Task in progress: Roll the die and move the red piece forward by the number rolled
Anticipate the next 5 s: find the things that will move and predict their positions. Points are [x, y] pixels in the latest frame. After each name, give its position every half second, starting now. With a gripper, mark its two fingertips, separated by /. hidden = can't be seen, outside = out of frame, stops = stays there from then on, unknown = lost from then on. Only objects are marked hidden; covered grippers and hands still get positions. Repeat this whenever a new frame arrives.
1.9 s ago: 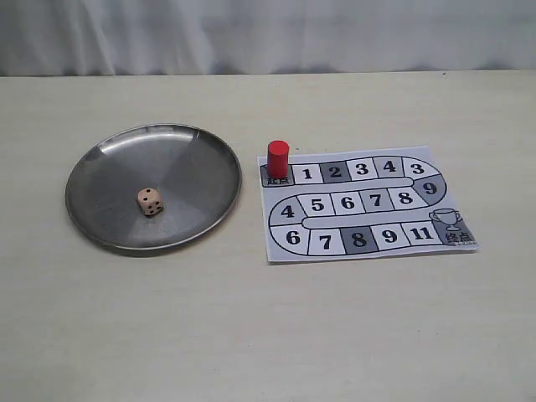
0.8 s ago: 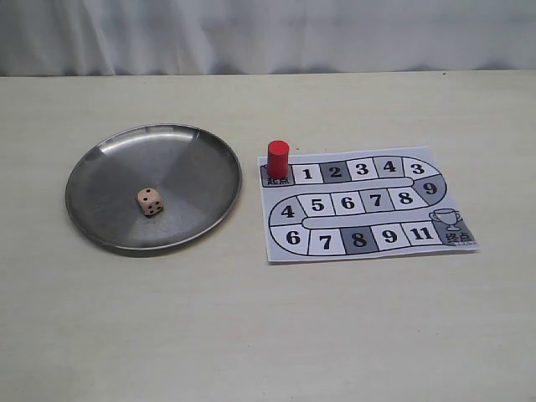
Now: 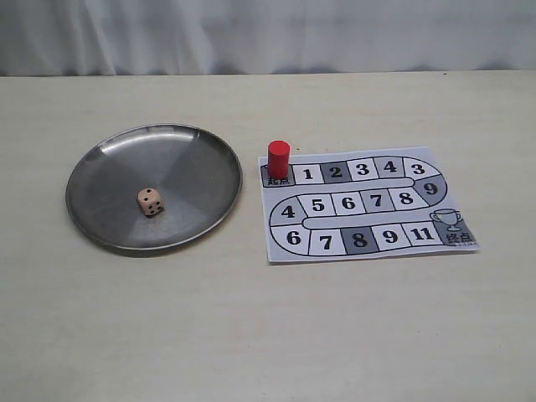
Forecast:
wooden die: [150, 202] [150, 202] [150, 202] [150, 202] hidden hidden [219, 119] [354, 169] [393, 204] [446, 201] [446, 201]
robot's right gripper: outside [472, 233]/[476, 233] [317, 247]/[340, 238] [163, 225]/[207, 199] [118, 212]/[157, 187] [133, 210]/[153, 195] [211, 77]/[236, 65] [333, 175]/[354, 167] [314, 153]/[362, 136] [392, 114]/[396, 113] [504, 183]/[508, 183]

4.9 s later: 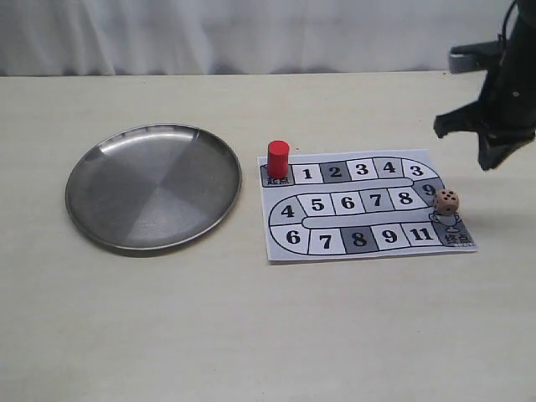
red cylindrical game piece: [278, 159] [278, 159] [278, 159] [278, 159] [279, 159] [281, 158] [282, 158] [283, 157] [298, 109] [306, 165] [312, 123]
robot's right gripper: [485, 159]/[488, 159] [484, 216]/[487, 215] [460, 224]/[463, 223] [464, 223]/[466, 222] [376, 136]/[379, 136] [268, 130]/[310, 113] [267, 164]/[296, 152] [271, 161]/[291, 154] [284, 112]/[307, 102] [293, 172]/[314, 163] [300, 130]/[322, 120]

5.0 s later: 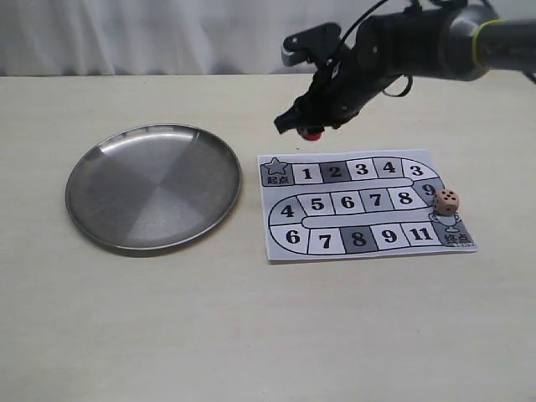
red cylindrical game piece: [312, 123] [331, 149] [344, 144] [362, 128] [368, 150] [372, 162] [384, 161] [399, 138] [421, 99] [427, 132] [420, 162]
robot's right gripper: [300, 130]/[322, 120] [328, 163]/[350, 156] [328, 167]/[350, 160] [363, 95]/[388, 89] [351, 169]/[374, 164] [352, 165]/[375, 161] [384, 110]/[410, 105] [377, 167]/[400, 161] [407, 88]/[433, 80] [408, 171]/[432, 165] [403, 167]/[431, 162]

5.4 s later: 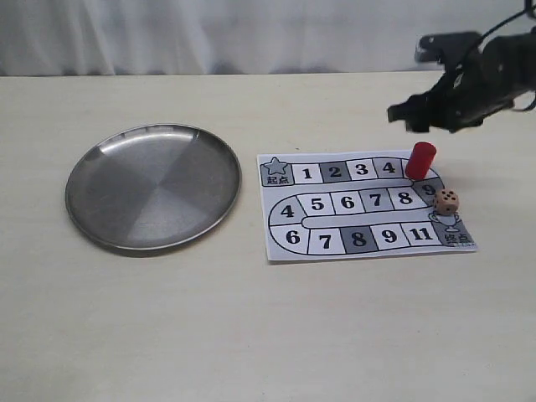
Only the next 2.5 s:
robot's right gripper: [407, 128]/[444, 123] outside outside outside outside outside

